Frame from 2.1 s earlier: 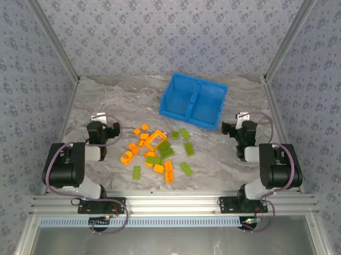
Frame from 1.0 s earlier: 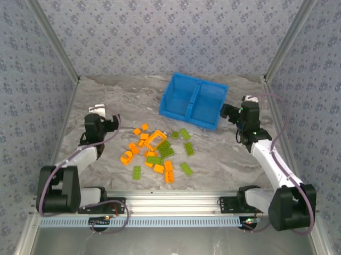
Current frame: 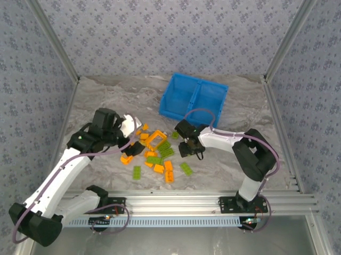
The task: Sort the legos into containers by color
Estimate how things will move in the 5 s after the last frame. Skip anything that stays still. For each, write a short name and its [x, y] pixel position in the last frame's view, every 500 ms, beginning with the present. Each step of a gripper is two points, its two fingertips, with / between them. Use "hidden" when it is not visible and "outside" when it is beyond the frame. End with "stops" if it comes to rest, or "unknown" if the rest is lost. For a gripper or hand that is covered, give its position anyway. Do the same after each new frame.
green rectangular brick: [189, 149] [195, 131] [201, 114] [205, 104] stops
green rectangular brick: hidden hidden hidden [184, 134] [184, 134] [184, 134] [184, 134] hidden hidden [205, 105] [204, 106]
robot's right gripper: [185, 152]/[196, 149] [193, 127]/[198, 126] [205, 97]/[210, 98] [201, 101]/[210, 103] [188, 105]/[199, 104] [182, 135]/[193, 130] [183, 136]/[190, 133] [185, 129]/[190, 127] [207, 97]/[212, 97] [202, 103]/[208, 104] [201, 102]/[210, 104]

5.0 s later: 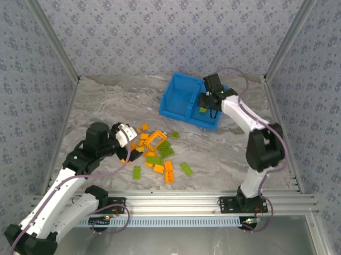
orange window frame piece: [156, 140] [156, 140] [156, 140] [156, 140] [162, 119] [170, 104] [177, 101] [180, 100] stops
robot's left gripper: [130, 130]/[142, 147] [146, 125]/[161, 136] [153, 134]/[165, 141] [155, 134]/[164, 140] [159, 118]/[168, 123] [173, 78]/[182, 82] [173, 86]/[185, 91] [169, 82]/[184, 89] [141, 122]/[153, 140] [139, 134]/[148, 154] [140, 136]/[149, 156]
robot's right gripper: [201, 102]/[210, 104] [184, 126]/[203, 123] [189, 126]/[209, 123] [190, 127]/[209, 124] [194, 126]/[213, 125] [197, 126]/[217, 125] [199, 127]/[219, 126] [191, 134]/[211, 132] [169, 136]/[187, 135] [173, 136]/[181, 136] [178, 133]/[184, 133]

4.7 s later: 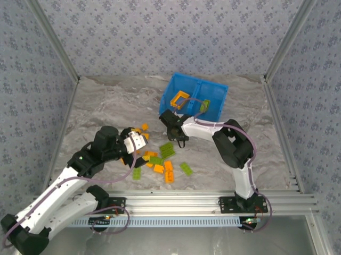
small orange square brick: [144, 126] [144, 126] [144, 126] [144, 126] hidden hidden hidden hidden hidden hidden [182, 98]
robot's left gripper: [139, 135]/[149, 155] [139, 135]/[148, 155] [139, 135]/[148, 155] [139, 134]/[150, 152] [136, 124]/[152, 128] [138, 126]/[150, 128] [140, 128]/[149, 129] [146, 123]/[152, 125] [170, 88]/[176, 91] [174, 94]/[181, 97] [158, 99]/[167, 102]
robot's right gripper: [174, 136]/[180, 136] [188, 119]/[194, 119] [202, 112]/[209, 113] [200, 111]/[209, 112] [198, 116]/[215, 117] [198, 121]/[215, 121] [198, 121]/[215, 121] [199, 120]/[217, 121] [202, 120]/[219, 121] [204, 121]/[222, 122] [202, 123]/[221, 125]

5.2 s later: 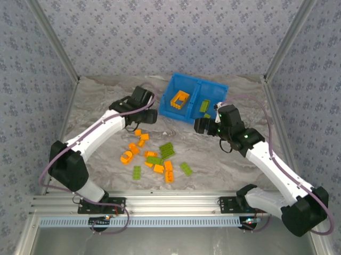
small orange square brick: [138, 132] [138, 132] hidden hidden hidden hidden [177, 101] stops
green rectangular brick: [186, 169] [186, 169] [186, 169] [186, 169] [186, 169] [186, 169] [186, 169] [186, 169] hidden [196, 130] [198, 123]
robot's left gripper: [143, 115]/[153, 116] [134, 131]/[145, 130] [135, 134]/[142, 133] [143, 123]/[149, 122] [176, 85]/[182, 86] [177, 91]/[185, 92] [175, 88]/[184, 90] [155, 116]/[171, 125] [144, 131]/[161, 138] [143, 124]/[160, 131] [141, 128]/[159, 133]
robot's right gripper: [198, 123]/[216, 124] [195, 123]/[214, 124] [196, 123]/[214, 125] [197, 122]/[215, 124] [198, 122]/[216, 124] [201, 124]/[220, 126] [194, 131]/[213, 130] [181, 173]/[195, 163] [185, 175]/[190, 171] [190, 148]/[195, 146] [206, 104]/[211, 104]

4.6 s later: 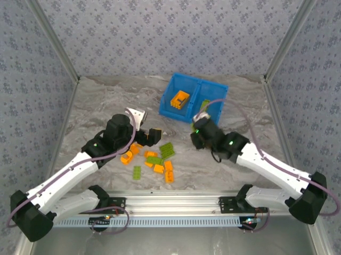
green rectangular brick: [204, 106] [204, 108] [203, 111] hidden hidden hidden hidden hidden [202, 113] stops
green rectangular brick: [196, 130] [199, 122] [203, 113] [204, 109] stops
orange sloped brick: [144, 138] [144, 138] [144, 138] hidden hidden hidden hidden hidden [180, 98] stops
robot's left gripper: [143, 123]/[160, 130] [140, 130]/[158, 135] [137, 135]/[155, 138] [132, 134]/[150, 136] [138, 135]/[152, 136] [140, 139]/[148, 139] [152, 113]/[159, 113] [174, 92]/[181, 93] [174, 91]/[184, 92] [160, 88]/[171, 90] [135, 121]/[149, 124]
robot's right gripper: [195, 135]/[200, 134] [206, 103]/[210, 104] [201, 107]/[209, 108] [197, 95]/[210, 96] [195, 111]/[213, 110] [196, 113]/[214, 112] [197, 112]/[216, 111] [201, 118]/[220, 117] [202, 122]/[222, 121] [181, 142]/[198, 135] [161, 155]/[176, 145]

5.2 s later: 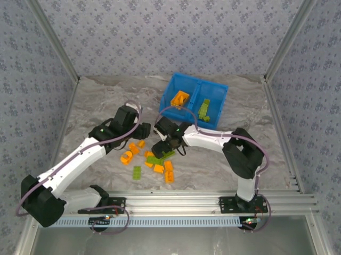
green rectangular brick: [204, 109] hidden hidden [204, 109] [204, 110] [204, 110] [204, 110] [204, 110] [203, 111] [203, 111] [198, 114]
green rectangular brick: [168, 154] [169, 153] [171, 153] [171, 152] [171, 152] hidden hidden hidden hidden hidden [214, 103]
robot's left gripper: [132, 124]/[147, 127] [124, 124]/[144, 126] [124, 124]/[144, 126] [124, 129]/[144, 131] [125, 132]/[144, 134] [149, 137]/[165, 145] [169, 143]/[180, 153] [170, 151]/[176, 158] [185, 134]/[189, 138] [203, 96]/[208, 100] [209, 90]/[217, 95]
robot's right gripper: [158, 152]/[173, 142] [162, 149]/[171, 144] [172, 122]/[182, 118] [203, 99]/[214, 99] [203, 90]/[217, 91] [201, 90]/[218, 92] [199, 111]/[219, 109] [201, 115]/[221, 115] [204, 112]/[224, 114] [212, 110]/[231, 113] [215, 112]/[235, 116]

